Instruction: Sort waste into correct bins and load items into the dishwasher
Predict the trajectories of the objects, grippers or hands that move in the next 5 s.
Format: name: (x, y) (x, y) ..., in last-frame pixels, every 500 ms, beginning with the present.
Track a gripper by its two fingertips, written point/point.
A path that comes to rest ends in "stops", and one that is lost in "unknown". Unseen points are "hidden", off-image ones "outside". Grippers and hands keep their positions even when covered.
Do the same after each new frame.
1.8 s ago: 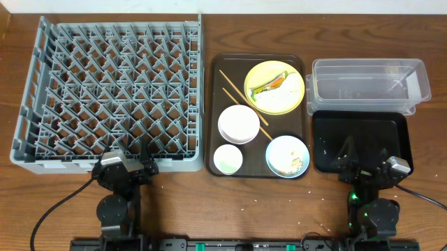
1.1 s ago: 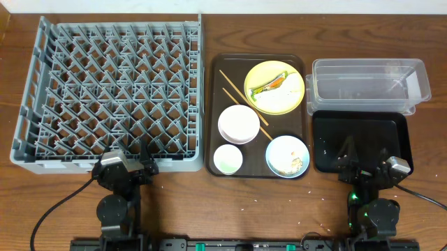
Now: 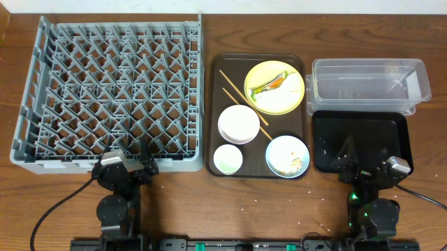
robot's right gripper: (350, 137)/(382, 149) (350, 137)/(382, 149) (350, 137)/(382, 149) (350, 137)/(382, 149) (350, 137)/(382, 149) (350, 137)/(382, 149) (350, 137)/(382, 149) (350, 137)/(382, 149) (353, 136)/(385, 149) (361, 130)/(396, 141) (355, 67)/(402, 68)

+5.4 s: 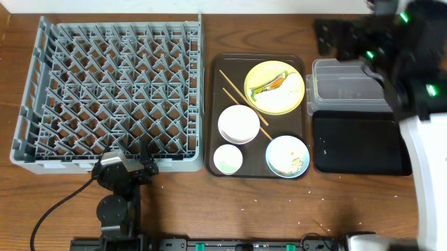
green and orange snack wrapper: (269, 84) (269, 84) (269, 84) (270, 86) (271, 89) (293, 55) (344, 59) (344, 79) (338, 82) stops
white paper napkin: (279, 94) (279, 94) (279, 94) (278, 94) (277, 93) hidden (353, 68) (358, 88) (351, 89) stops
robot's right gripper: (313, 22)/(351, 21) (261, 39)/(292, 37) (259, 61)/(288, 76) (263, 84)/(286, 99) (274, 93)/(274, 93) (298, 50)/(298, 50) (350, 68)/(350, 68) (352, 67)/(361, 91) (324, 49)/(352, 64) (277, 106)/(307, 102) (259, 149)/(275, 141)

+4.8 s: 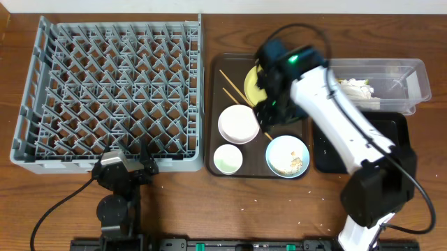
light blue bowl: (287, 156) (287, 156) (291, 151) (296, 147) (304, 142) (320, 139) (333, 135) (341, 132) (348, 129) (355, 126) (361, 127)
rice and food scraps: (288, 159) (288, 159) (292, 154) (296, 149) (299, 146) hidden hidden hidden hidden (352, 147) (354, 149)
robot's right gripper: (263, 132)/(286, 123) (263, 162)/(275, 155) (272, 166)/(272, 166) (272, 165)/(272, 165) (287, 147)/(287, 147) (301, 143)/(301, 143) (316, 138)/(316, 138) (327, 128)/(327, 128) (338, 125)/(338, 125) (346, 124)/(346, 124) (352, 128)/(352, 128)

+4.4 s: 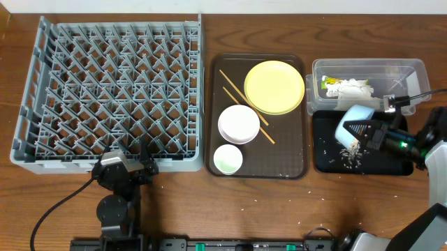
light blue bowl: (354, 126) (360, 127) (366, 128) (371, 130) (348, 120) (310, 128) (292, 145) (290, 149) stops
robot's right gripper: (345, 124)/(345, 124) (349, 127)/(349, 127) (355, 129)/(355, 129) (372, 126)/(372, 126) (355, 118)/(355, 118) (281, 129)/(281, 129) (273, 154)/(273, 154) (262, 151)/(277, 146) (234, 135)/(251, 128) (235, 156)/(241, 153) (242, 158)/(242, 158)

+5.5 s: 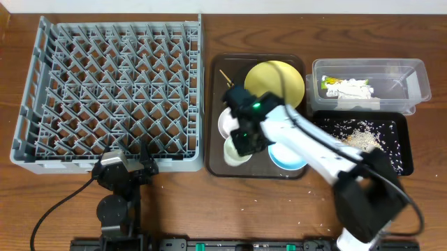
white cup: (237, 150) (239, 139) (239, 134) (241, 121) (240, 104) (238, 92) (241, 87) (236, 91) (221, 104) (216, 109) (216, 110)
robot's left gripper: (109, 149)/(142, 140) (111, 149)/(141, 139) (110, 152)/(139, 141) (120, 135)/(147, 123) (156, 110)/(168, 93) (183, 120)/(180, 95) (202, 106)/(200, 90) (217, 109)/(215, 98) (218, 110)/(216, 99) (218, 111)/(217, 103) (218, 112)/(217, 105)
robot's right gripper: (247, 149)/(247, 149) (252, 134)/(252, 134) (249, 133)/(249, 133) (248, 123)/(248, 123) (251, 102)/(251, 102) (244, 91)/(244, 91) (247, 84)/(247, 84) (242, 88)/(242, 88) (220, 101)/(220, 101) (215, 105)/(215, 105) (212, 102)/(214, 95)

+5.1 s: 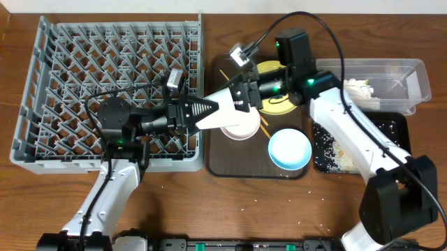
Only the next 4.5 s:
white cup: (216, 110) (193, 96) (165, 61) (161, 71) (166, 97) (172, 123) (177, 144) stops
robot's left gripper: (218, 112)/(217, 105) (192, 96)/(190, 88) (162, 64)/(159, 54) (150, 85)/(161, 68) (150, 127)/(174, 117) (159, 140)/(182, 134) (163, 142)/(185, 136) (161, 143)/(186, 136) (160, 143)/(187, 136) (159, 115)/(189, 107)
robot's right gripper: (215, 100)/(217, 93) (252, 86)/(262, 84) (254, 97)/(280, 89) (257, 98)/(286, 89) (259, 101)/(288, 92) (260, 104)/(289, 94) (260, 104)/(289, 95) (261, 105)/(290, 95) (260, 103)/(289, 93) (265, 95)/(296, 83)

